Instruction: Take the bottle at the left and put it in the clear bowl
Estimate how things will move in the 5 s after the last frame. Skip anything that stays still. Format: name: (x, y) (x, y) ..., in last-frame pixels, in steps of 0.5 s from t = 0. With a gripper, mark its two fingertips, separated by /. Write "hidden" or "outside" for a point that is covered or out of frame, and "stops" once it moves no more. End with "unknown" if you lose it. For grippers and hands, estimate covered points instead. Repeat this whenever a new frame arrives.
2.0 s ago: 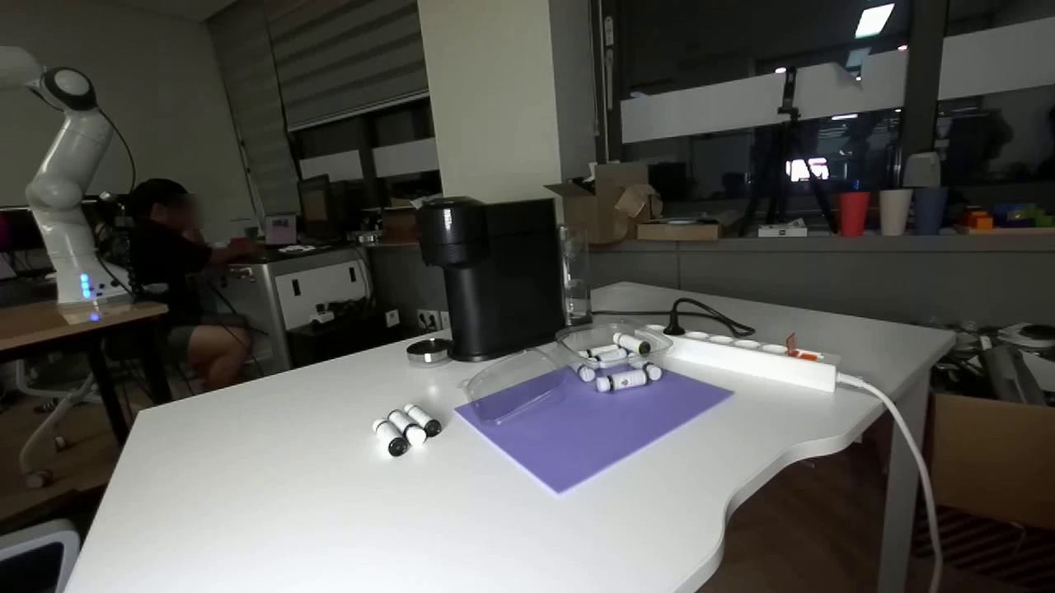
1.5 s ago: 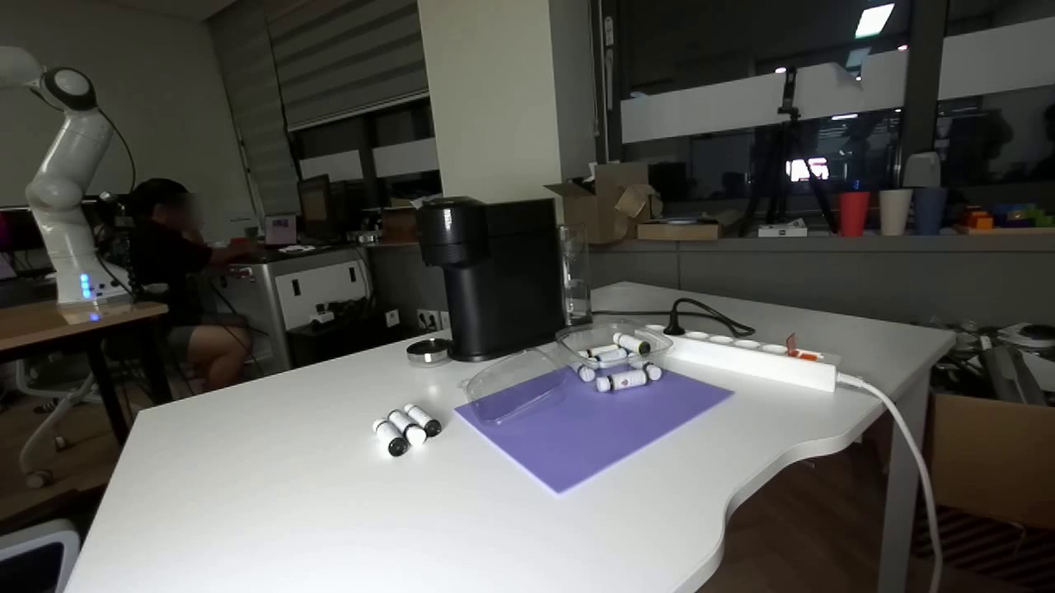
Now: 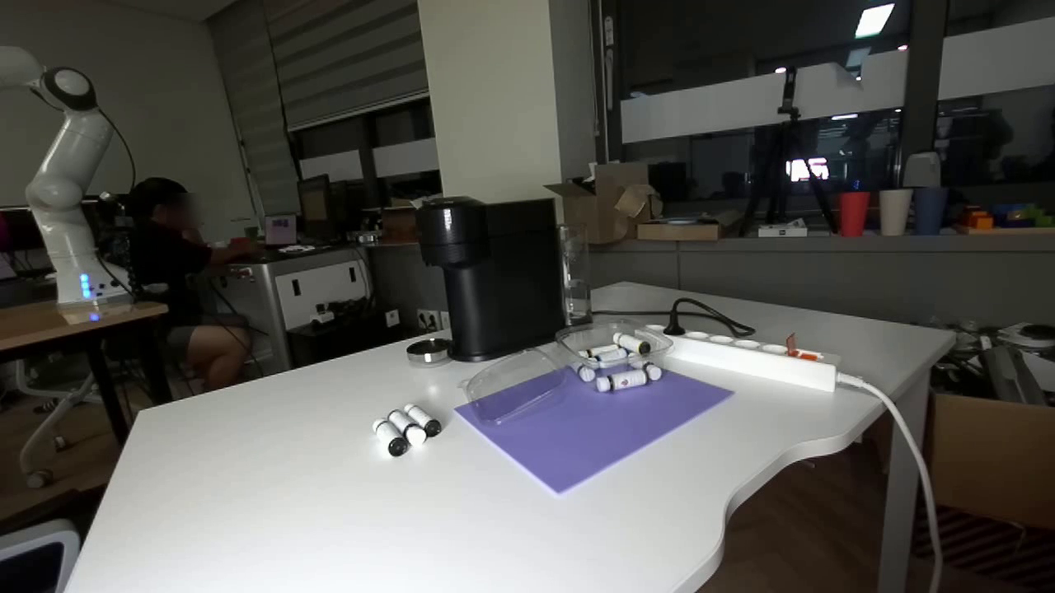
black two-finger gripper: outside outside outside outside (467, 231)/(527, 221) (454, 244)/(519, 233) (450, 248)/(516, 237) (444, 270)/(502, 260) (390, 321)/(455, 308) (360, 361)/(431, 348) (335, 400)/(410, 386)

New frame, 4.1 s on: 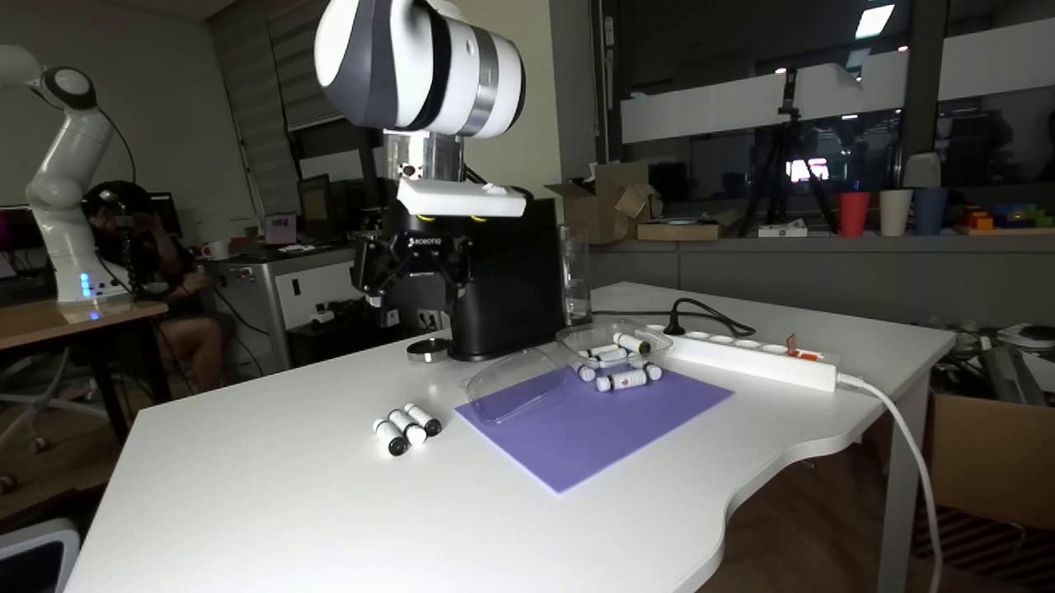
small white bottle with black cap: (391, 437) (391, 437) (391, 437) (391, 437) (387, 437) (375, 442) (355, 451) (348, 439) (368, 387) (411, 352) (480, 336)
black two-finger gripper: (382, 328)/(448, 315) (357, 366)/(428, 353) (332, 405)/(407, 391) (322, 431)/(398, 418) (321, 442)/(395, 429) (319, 453)/(385, 441) (320, 465)/(370, 454) (331, 454)/(365, 445) (358, 399)/(383, 393) (405, 362)/(425, 358) (475, 347)/(493, 342)

